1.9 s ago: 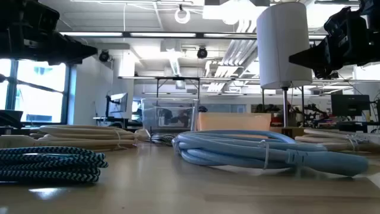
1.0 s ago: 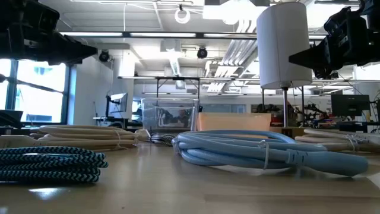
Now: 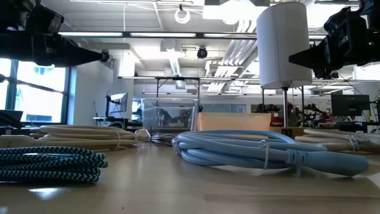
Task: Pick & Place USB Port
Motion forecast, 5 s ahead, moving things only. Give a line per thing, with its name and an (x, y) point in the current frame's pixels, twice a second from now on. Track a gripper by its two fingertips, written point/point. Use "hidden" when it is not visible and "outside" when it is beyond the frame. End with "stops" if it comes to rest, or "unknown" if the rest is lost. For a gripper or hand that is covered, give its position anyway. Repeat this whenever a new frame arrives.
coiled beige power cord: (341, 141) (341, 141) (341, 141) (341, 141) (341, 141) (341, 141) (341, 141) (346, 140) (315, 73) (216, 28) (223, 67)
robot's left gripper: (103, 59)/(103, 59) (103, 55)/(103, 55) (103, 53)/(103, 53) (99, 27)/(99, 27) (97, 33)/(97, 33) (96, 33)/(96, 33) (95, 34)/(95, 34) (93, 37)/(93, 36) (92, 39)/(92, 39) (93, 40)/(93, 40) (89, 47)/(89, 47)
robot's right gripper: (288, 61)/(288, 61) (286, 59)/(286, 59) (286, 59)/(286, 59) (289, 19)/(289, 19) (321, 39)/(321, 39) (346, 95)/(342, 97) (352, 145)/(350, 143) (351, 150)/(351, 150) (303, 88)/(303, 88) (225, 44)/(226, 44) (235, 88)/(236, 88)

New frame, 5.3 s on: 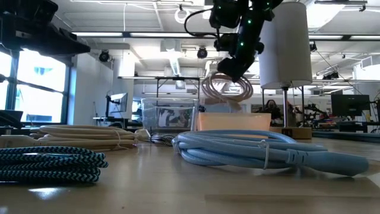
coiled beige power cord: (227, 91) (234, 94) (232, 104) hidden hidden hidden hidden hidden hidden hidden hidden
robot's left gripper: (89, 48)/(89, 48) (89, 49)/(89, 49) (87, 48)/(87, 48) (83, 46)/(83, 46) (83, 46)/(83, 46) (82, 49)/(82, 49) (82, 46)/(75, 41) (84, 47)/(72, 39) (83, 47)/(71, 38) (92, 50)/(84, 44) outside
robot's right gripper: (234, 84)/(235, 83) (240, 84)/(240, 83) (233, 88)/(236, 85) (215, 68)/(220, 65) (257, 13)/(258, 25) (374, 31)/(363, 44) outside outside outside outside (344, 116)/(344, 117)

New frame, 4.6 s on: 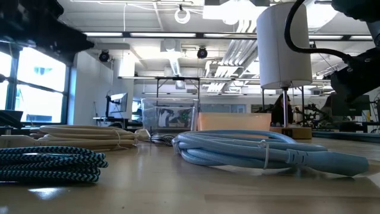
teal braided USB cable: hidden hidden (239, 6) (229, 5) (218, 4) (208, 3) (202, 2) (194, 12) (178, 33) (166, 66) (164, 102)
robot's left gripper: (94, 41)/(86, 33) outside outside outside outside outside outside outside (171, 52)/(170, 52) (167, 74)/(166, 75) (166, 99)/(164, 99)
robot's right gripper: outside (307, 92)/(307, 92) outside outside outside outside outside outside outside outside outside

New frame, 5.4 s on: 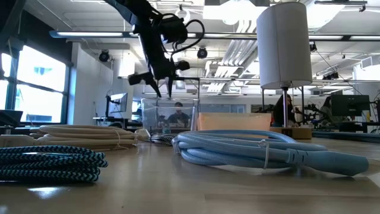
coiled light blue power cord: (264, 152) (264, 152) (264, 152) (264, 152) (264, 152) (267, 152) (271, 151) (268, 128) (251, 71) (226, 60) (227, 86)
robot's left gripper: (170, 96)/(162, 99) (160, 41)/(154, 44) outside outside outside outside outside outside outside outside outside
robot's right gripper: outside outside outside/(260, 17) (265, 70)/(265, 83) (236, 85)/(243, 98) (249, 104)/(254, 113) (260, 150)/(262, 153) (266, 148)/(266, 148) (253, 73)/(253, 73) (235, 59)/(235, 59) (241, 69)/(242, 69)

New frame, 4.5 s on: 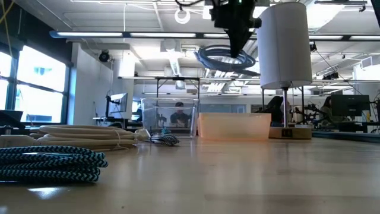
coiled light blue power cord: (226, 60) (227, 86) (227, 112) (228, 119) stops
robot's left gripper: outside outside outside outside (68, 8)/outside outside outside outside outside outside outside
robot's right gripper: (235, 59)/(235, 59) (241, 69)/(242, 69) (226, 68)/(231, 67) (212, 54)/(217, 55) (210, 11)/(213, 16) (215, 0)/(217, 7) outside/(230, 0) outside outside outside outside

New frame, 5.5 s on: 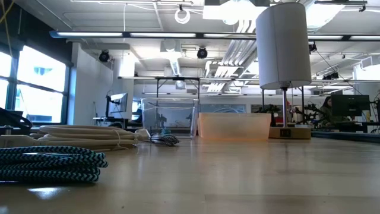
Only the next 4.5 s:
pink braided USB cable: hidden (36, 24) (135, 30) (157, 74) (170, 99) (183, 133) stops
robot's left gripper: outside (38, 18)/(38, 18) (136, 31)/(136, 31) (159, 70)/(159, 70) (170, 81)/(167, 82) (150, 54)/(144, 56) (149, 49)/(142, 50) (153, 95)/(146, 96) (163, 108)/(156, 109) (151, 116)/(144, 115)
robot's right gripper: outside outside (233, 0)/(232, 6) (243, 9)/(244, 13) (245, 17)/(247, 19) (247, 19)/(249, 20) (247, 19)/(248, 20) (254, 8)/(255, 11) outside outside

